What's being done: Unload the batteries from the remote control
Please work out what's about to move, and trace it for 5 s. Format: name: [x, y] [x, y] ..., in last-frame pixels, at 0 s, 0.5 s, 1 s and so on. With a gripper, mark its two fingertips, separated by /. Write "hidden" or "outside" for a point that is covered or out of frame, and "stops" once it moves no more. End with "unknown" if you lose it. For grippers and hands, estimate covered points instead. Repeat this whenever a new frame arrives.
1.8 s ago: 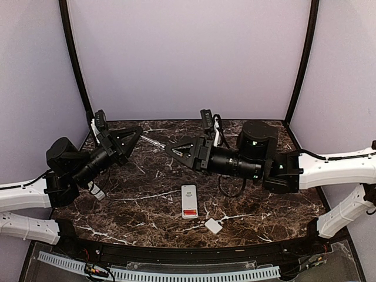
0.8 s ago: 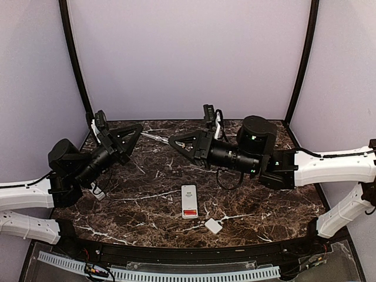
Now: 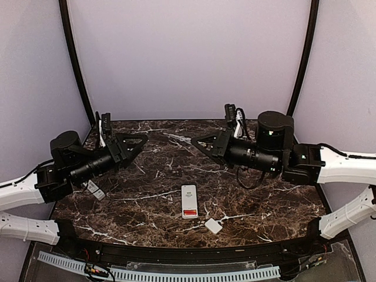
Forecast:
clear-handled screwdriver: [185, 139] [214, 175] [214, 206] [210, 209] stops
robot's left gripper: [143, 145]/[147, 137] [152, 190]/[162, 187] [164, 204]/[173, 202] [174, 208]/[182, 206] [180, 211]/[187, 209] [182, 212]/[187, 211] [182, 213]/[186, 212] [182, 213]/[186, 212] [182, 212]/[188, 211] [180, 208]/[188, 206] [182, 205]/[186, 204]
robot's right gripper: [193, 141]/[194, 142] [219, 175]/[221, 176] [213, 207]/[216, 207] [210, 209]/[213, 209] [206, 208]/[209, 208] stops

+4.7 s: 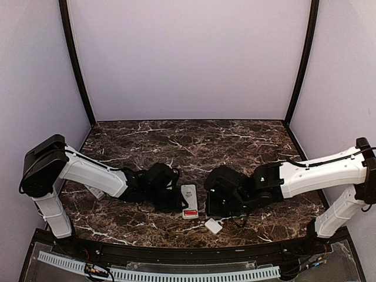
robot's right gripper: [207, 209]/[210, 209] [208, 208]/[211, 209] [211, 202]/[213, 203] [210, 206]/[213, 207] stops

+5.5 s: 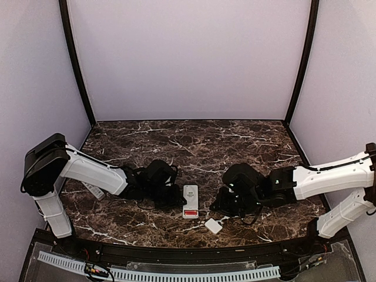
clear-handled screwdriver: [210, 209] [211, 209] [208, 205] [205, 202] [211, 200] [210, 204] [211, 209] stops
robot's right gripper: [211, 208]/[213, 209] [212, 208]/[214, 209] [212, 208]/[214, 210] [207, 202]/[208, 203] [214, 198]/[216, 200] [210, 207]/[213, 208] stops

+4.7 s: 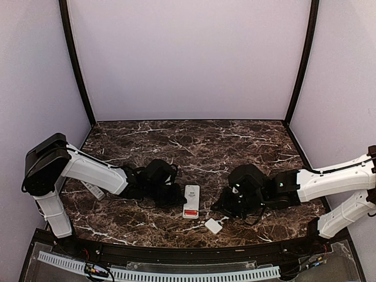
clear-handled screwdriver: [211, 210] [211, 209] [211, 207] [211, 199] [212, 201] [210, 206] [216, 209] stops
robot's left gripper: [184, 203]/[186, 203] [184, 203]/[186, 202] [184, 202]/[186, 202] [185, 202]/[187, 202] [186, 206]/[192, 204] [188, 209]/[193, 207] stops
robot's right gripper: [211, 208]/[214, 209] [212, 207]/[214, 209] [208, 203]/[210, 204] [209, 195]/[210, 197] [215, 201]/[217, 202] [210, 204]/[213, 205] [217, 208]/[220, 209] stops

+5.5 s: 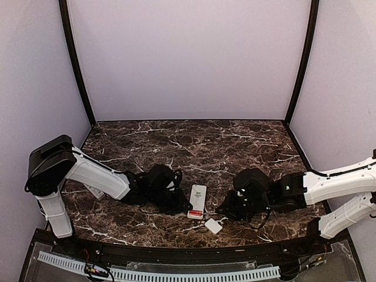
clear-handled screwdriver: [216, 212] [216, 212] [215, 208] [212, 197] [220, 196] [222, 200] [219, 205] [217, 207] stops
red battery: [195, 214] [195, 214] [220, 219] [283, 233] [303, 234] stops
robot's left gripper: [188, 209]/[192, 208] [188, 209]/[191, 208] [188, 209]/[191, 208] [188, 210]/[191, 209] [188, 210]/[192, 209] [180, 205]/[188, 203] [181, 208]/[189, 206] [184, 209]/[190, 207] [184, 209]/[190, 207] [185, 209]/[190, 208] [188, 209]/[190, 208]
robot's right gripper: [216, 210]/[219, 212] [216, 210]/[218, 211] [217, 209]/[219, 210] [211, 195]/[213, 197] [222, 195]/[224, 197] [229, 194]/[231, 195] [220, 203]/[222, 204] [216, 205]/[219, 206] stops

